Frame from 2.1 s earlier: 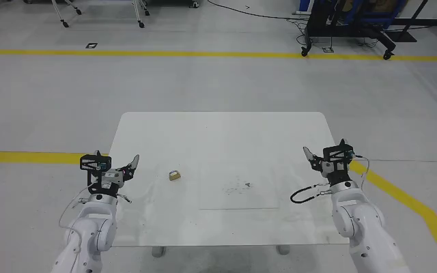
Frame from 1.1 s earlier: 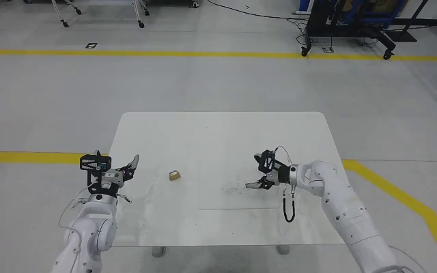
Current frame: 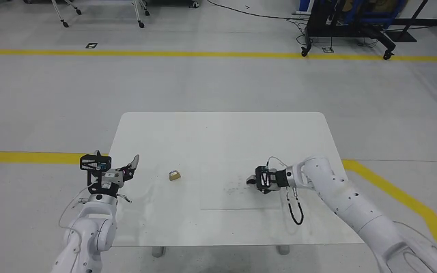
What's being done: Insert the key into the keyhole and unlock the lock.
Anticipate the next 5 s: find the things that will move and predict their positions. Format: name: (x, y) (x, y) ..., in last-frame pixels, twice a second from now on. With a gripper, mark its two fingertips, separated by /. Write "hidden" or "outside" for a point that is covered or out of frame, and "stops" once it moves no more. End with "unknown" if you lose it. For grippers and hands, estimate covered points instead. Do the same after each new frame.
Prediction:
small silver key: (249, 184) (249, 180) (244, 175) (237, 168) (235, 161) (236, 156) (233, 155) (227, 155) (220, 154) stops
robot's left gripper: (99, 152)/(143, 158) (99, 152)/(143, 158) (99, 152)/(143, 158) (99, 152)/(143, 158) (152, 149)/(180, 164) (191, 149)/(201, 162) (202, 149)/(205, 166) (211, 151)/(213, 167) (216, 152)/(218, 158) (216, 152)/(216, 153) (218, 154)/(218, 155)
robot's right gripper: (247, 186)/(247, 185) (248, 181)/(248, 180) (243, 177)/(243, 177) (238, 162)/(238, 162) (237, 159)/(237, 158) (242, 150)/(242, 150) (233, 149)/(233, 149) (223, 148)/(223, 148) stops

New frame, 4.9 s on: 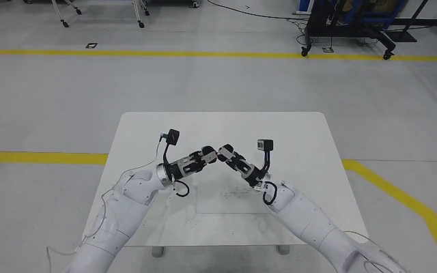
small silver key: (218, 153) (216, 152) (212, 153) (217, 167) (221, 177) (223, 178) (223, 177) (231, 172) (239, 167) stops
robot's left gripper: (217, 153)/(217, 154) (216, 153)/(216, 153) (207, 151)/(207, 151) (218, 173)/(218, 173) (221, 177)/(221, 177) (222, 179)/(222, 179) (221, 174)/(221, 176) (203, 156)/(210, 173) (179, 148)/(194, 178) (162, 159)/(177, 191) (172, 166)/(179, 182)
robot's right gripper: (220, 148)/(220, 148) (220, 149)/(219, 148) (227, 154)/(221, 149) (230, 177)/(236, 162) (222, 181)/(225, 174) (223, 179)/(224, 175) (224, 178)/(224, 178) (244, 167)/(244, 167) stops

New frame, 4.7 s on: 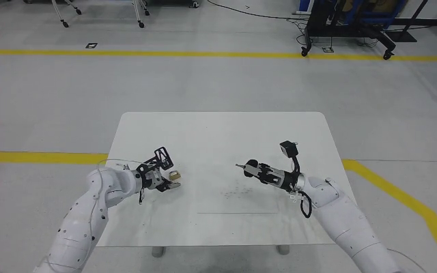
small silver key: (240, 166) (240, 166) (240, 166) (240, 166) (240, 165) (244, 154) (246, 151) (246, 149) (245, 147) (245, 147) (242, 156)
brass padlock: (174, 175) (174, 175) (174, 175) (176, 173) (178, 170) (192, 164) (197, 167) (204, 163) (212, 157) (218, 152) (220, 153)
robot's left gripper: (167, 160)/(180, 189) (171, 168)/(177, 181) (175, 172)/(177, 177) (177, 173)/(177, 173) (178, 168)/(178, 169) (196, 157)/(197, 157) (198, 157)/(198, 158) (205, 155)/(205, 155) (219, 151)/(219, 151) (224, 149)/(224, 149) (227, 150)/(227, 150)
robot's right gripper: (244, 167)/(244, 167) (244, 167)/(244, 167) (244, 167)/(244, 167) (244, 167)/(244, 167) (244, 167)/(244, 167) (246, 154)/(246, 154) (249, 152)/(249, 152) (249, 152)/(249, 152) (250, 152)/(250, 152) (250, 146)/(250, 146) (246, 146)/(246, 146)

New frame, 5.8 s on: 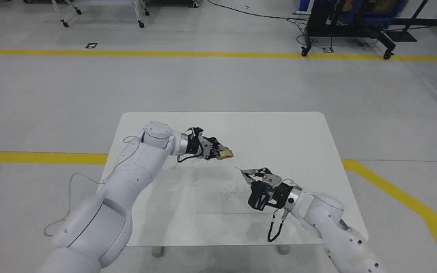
small silver key: (239, 169) (234, 168) (234, 166) (234, 161) (236, 159) hidden hidden hidden (232, 149) stops
brass padlock: (224, 154) (226, 153) (227, 152) (228, 153) (230, 154) (229, 152) (228, 150) (227, 148) (228, 142) stops
robot's left gripper: (229, 151)/(229, 150) (232, 151)/(232, 151) (231, 149)/(231, 149) (232, 150)/(232, 150) (232, 152)/(232, 151) (233, 152)/(233, 152) (232, 152)/(232, 152) (231, 146)/(231, 146) (230, 137)/(230, 137) (231, 141)/(231, 141) (231, 143)/(231, 143)
robot's right gripper: (241, 172)/(241, 172) (238, 168)/(238, 167) (235, 169)/(235, 169) (235, 164)/(235, 164) (237, 161)/(237, 161) (231, 163)/(231, 163) (229, 166)/(229, 154) (230, 180)/(230, 147) (228, 192)/(233, 161) (231, 166)/(231, 166) (230, 160)/(231, 159)

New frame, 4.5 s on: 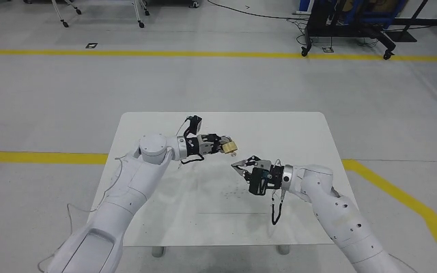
small silver key: (233, 154) (233, 151) (233, 149) (233, 147) (233, 147) (233, 147) (238, 147) (238, 158) (234, 177) (228, 180) (224, 182)
brass padlock: (229, 146) (228, 144) (228, 142) (227, 140) (227, 140) (227, 141) (230, 141) (231, 151) (231, 169) (228, 173) (224, 174)
robot's left gripper: (231, 141)/(231, 141) (231, 143)/(231, 143) (227, 135)/(227, 135) (228, 135)/(228, 135) (229, 136)/(229, 136) (229, 136)/(229, 136) (229, 135)/(229, 135) (229, 136)/(229, 135) (231, 162)/(232, 161) (226, 169)/(236, 166) (217, 148)/(236, 137)
robot's right gripper: (231, 166)/(231, 166) (230, 160)/(231, 159) (231, 163)/(234, 152) (232, 157)/(238, 144) (234, 148)/(235, 147) (232, 149)/(232, 149) (237, 150)/(237, 150) (234, 166)/(241, 147) (262, 174)/(286, 135) (262, 174)/(286, 135) (265, 170)/(290, 131)

